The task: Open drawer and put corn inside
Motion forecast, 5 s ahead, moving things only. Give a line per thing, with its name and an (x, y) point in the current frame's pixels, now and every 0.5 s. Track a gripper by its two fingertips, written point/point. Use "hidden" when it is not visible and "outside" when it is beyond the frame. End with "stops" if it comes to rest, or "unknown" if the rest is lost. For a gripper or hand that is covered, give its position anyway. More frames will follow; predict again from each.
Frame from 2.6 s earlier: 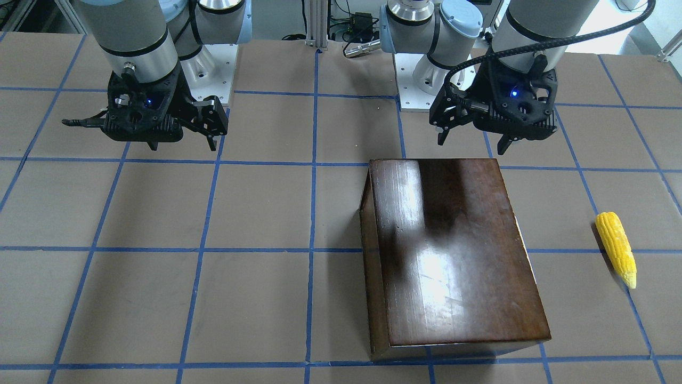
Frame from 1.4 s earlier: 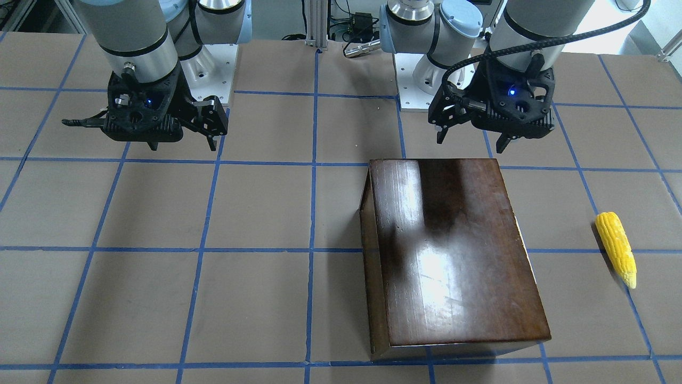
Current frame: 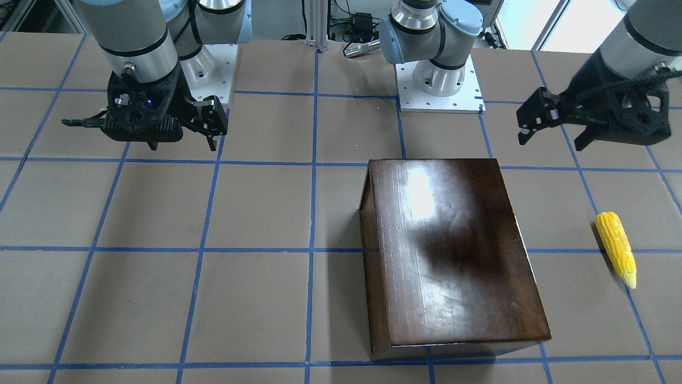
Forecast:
robot's left gripper: (572, 148)/(521, 143) (603, 179)/(558, 177) (595, 217)/(553, 214) (574, 236)/(536, 228) (564, 243)/(528, 235) (559, 246)/(525, 240) (554, 251)/(521, 249) (552, 253)/(519, 251) stops

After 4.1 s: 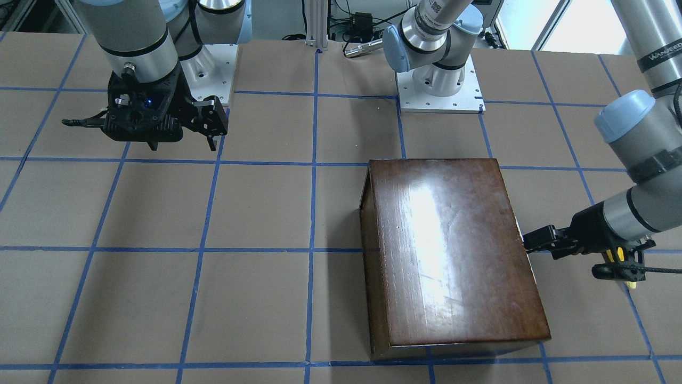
wooden drawer with white handle: hidden hidden (489, 252) (500, 252) (513, 252) (524, 252) (533, 252) (540, 252) stops
robot's left gripper: (549, 255)/(517, 252) (548, 256)/(516, 253) (552, 258)/(519, 254) (562, 257)/(531, 254) (573, 255)/(542, 254) (585, 253)/(555, 251) (593, 250)/(563, 249) (596, 250)/(567, 249) (602, 249)/(573, 248) (628, 242)/(595, 242) (657, 231)/(621, 234)

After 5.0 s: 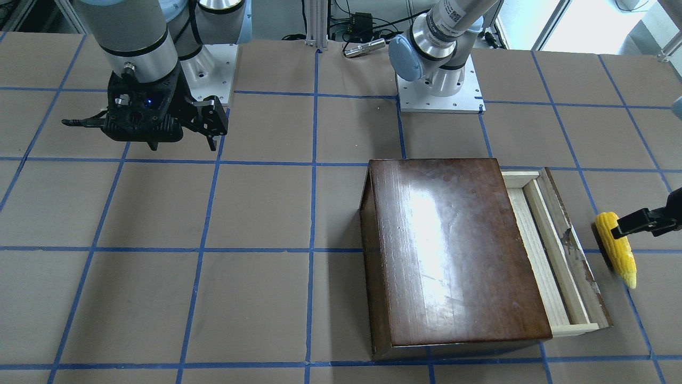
yellow corn cob: (617, 249) (617, 249) (617, 249) (618, 249) (623, 250) (628, 251) (619, 255) (607, 260) (595, 264) (578, 265) (561, 265)
robot's left gripper: (656, 231)/(620, 234) (646, 237)/(613, 238) (632, 239)/(601, 237) (623, 240)/(597, 237) (620, 242)/(606, 241) (629, 243)/(615, 241) (647, 241)/(637, 240) (645, 241)/(633, 239) (599, 249)/(587, 249) (572, 250)/(560, 250) (564, 249)/(551, 249)

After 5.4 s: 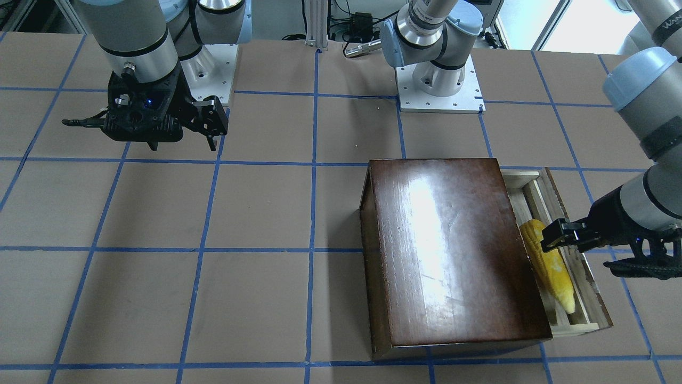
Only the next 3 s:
robot's left gripper: (576, 247)/(543, 247) (582, 242)/(547, 242) (571, 225)/(530, 226) (515, 177)/(460, 173) (487, 147)/(433, 140) stops

